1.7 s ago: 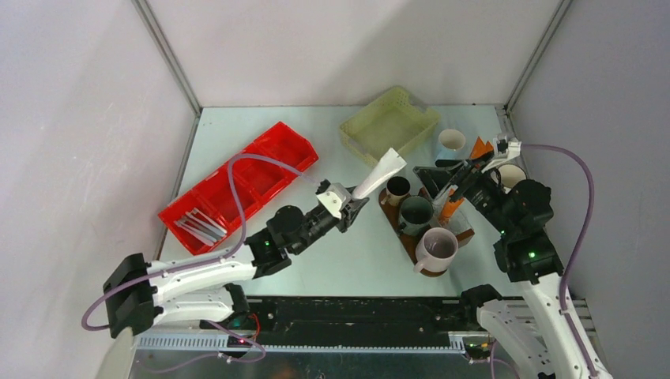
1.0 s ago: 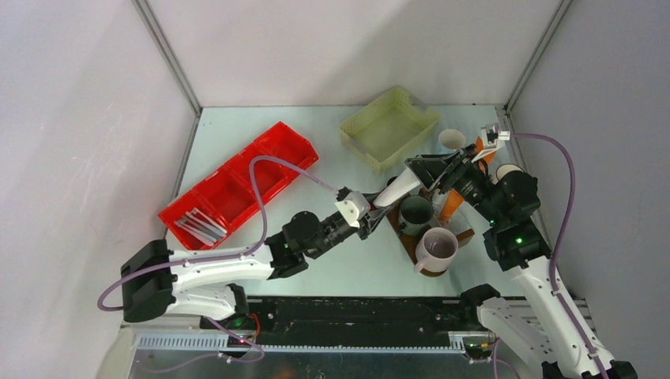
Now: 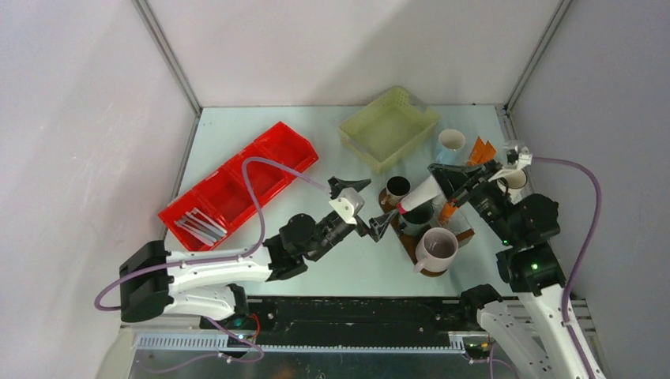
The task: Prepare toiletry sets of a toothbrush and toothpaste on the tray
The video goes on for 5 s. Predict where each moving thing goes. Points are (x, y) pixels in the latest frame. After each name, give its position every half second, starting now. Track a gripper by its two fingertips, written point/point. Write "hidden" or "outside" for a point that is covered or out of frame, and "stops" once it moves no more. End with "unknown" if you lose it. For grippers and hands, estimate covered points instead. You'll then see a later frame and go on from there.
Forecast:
white toothpaste tube with red cap: (422, 194) (445, 200) (468, 206) (469, 212) (468, 213) (466, 213) (464, 214) (462, 214) stops
robot's left gripper: (373, 181)/(399, 207) (320, 168)/(352, 182) (234, 170)/(268, 164) (207, 183)/(240, 172) (200, 183)/(232, 171) (199, 183)/(231, 171) (199, 183)/(231, 170) (198, 183)/(230, 170) (199, 184)/(231, 171) (198, 184)/(230, 171) (202, 188)/(233, 175)
robot's right gripper: (431, 163)/(431, 163) (471, 171)/(471, 171) (487, 183)/(487, 183) (480, 189)/(480, 189) (478, 190)/(478, 190) (475, 188)/(475, 188) (475, 193)/(475, 193) (473, 194)/(473, 194) (470, 194)/(472, 194) (467, 193)/(475, 195) (469, 183)/(496, 188)

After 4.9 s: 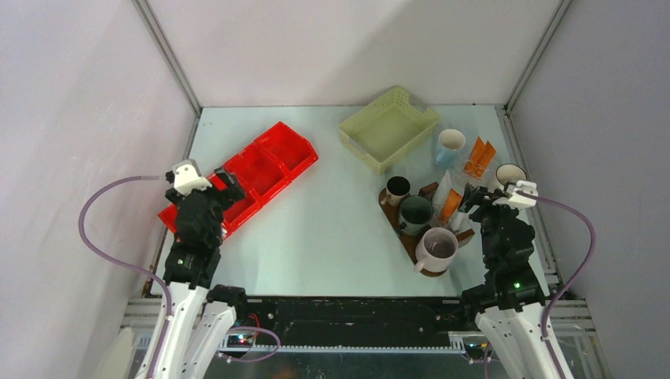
robot's left gripper: (202, 187)/(233, 174) (199, 215)/(224, 197) (194, 233)/(206, 217) (196, 241)/(206, 229) (199, 240)/(206, 231) (193, 235)/(198, 227) (197, 239)/(201, 232) (199, 241)/(204, 234) (193, 242)/(198, 233) (197, 244)/(200, 237) (201, 241)/(202, 238)
robot's right gripper: (468, 184)/(495, 189) (471, 182)/(509, 187) (475, 186)/(514, 191) (475, 188)/(514, 192) (472, 187)/(511, 192) (469, 187)/(507, 191) stops

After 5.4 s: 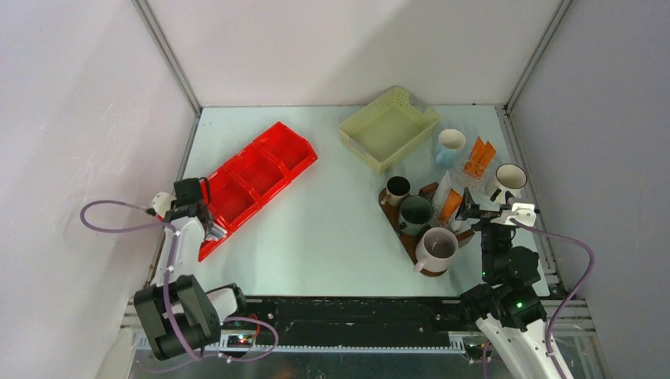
pink toothbrush: (203, 224) (209, 198) (214, 171) (260, 141) (316, 142) (361, 160) (375, 169) (377, 173) (385, 162) (428, 132) (468, 133)
robot's left gripper: (200, 235)/(200, 234) (198, 225)/(199, 224) (221, 194)/(221, 193) (266, 161)/(266, 161) (317, 164)/(318, 165) (350, 184)/(350, 185) (361, 192)/(361, 193) (363, 194)/(363, 195) (340, 170)/(358, 198) (249, 154)/(282, 156) (205, 182)/(239, 174)
robot's right gripper: (466, 187)/(505, 190) (467, 187)/(506, 190) (462, 183)/(501, 181) (441, 179)/(477, 163) (409, 173)/(429, 151) (388, 156)/(397, 135) (379, 162)/(382, 144) (380, 158)/(380, 157) (391, 146)/(391, 144) (427, 119)/(428, 118) (467, 120)/(468, 119)

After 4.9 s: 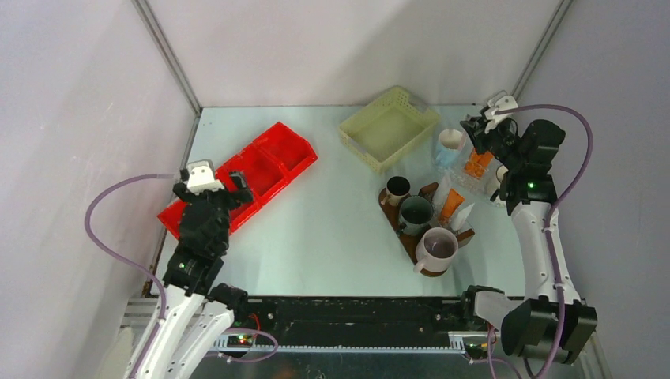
pink toothbrush: (466, 132) (476, 142) (474, 150) (470, 155) (467, 163) stops
robot's left gripper: (207, 179)/(241, 171) (189, 186)/(222, 173) stops
robot's right gripper: (464, 119)/(465, 119) (476, 127)/(477, 127) (475, 134)/(476, 133) (472, 139)/(472, 138) (466, 150)/(466, 149) (466, 156)/(467, 155) (464, 159)/(465, 157) (462, 160)/(462, 159) (460, 165)/(465, 157) (464, 159)/(472, 146) (472, 135)/(486, 128)

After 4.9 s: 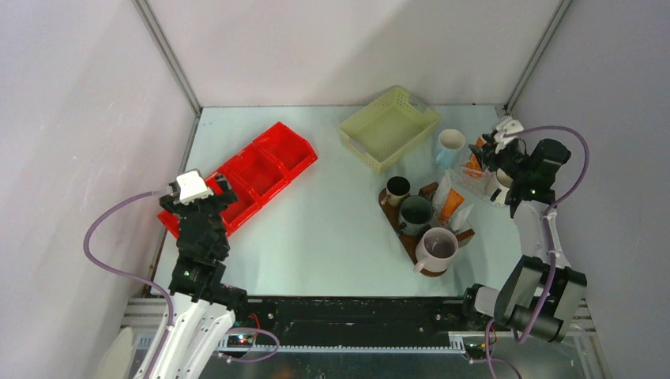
robot's right gripper: (470, 144)/(482, 135) (487, 133)/(505, 137) (475, 148)/(492, 154) (461, 161)/(474, 165) (454, 155)/(465, 154) (458, 162)/(468, 159) (457, 166)/(465, 164) (459, 167)/(465, 165) (461, 165)/(462, 164) (453, 162)/(455, 162) (448, 160)/(449, 159)

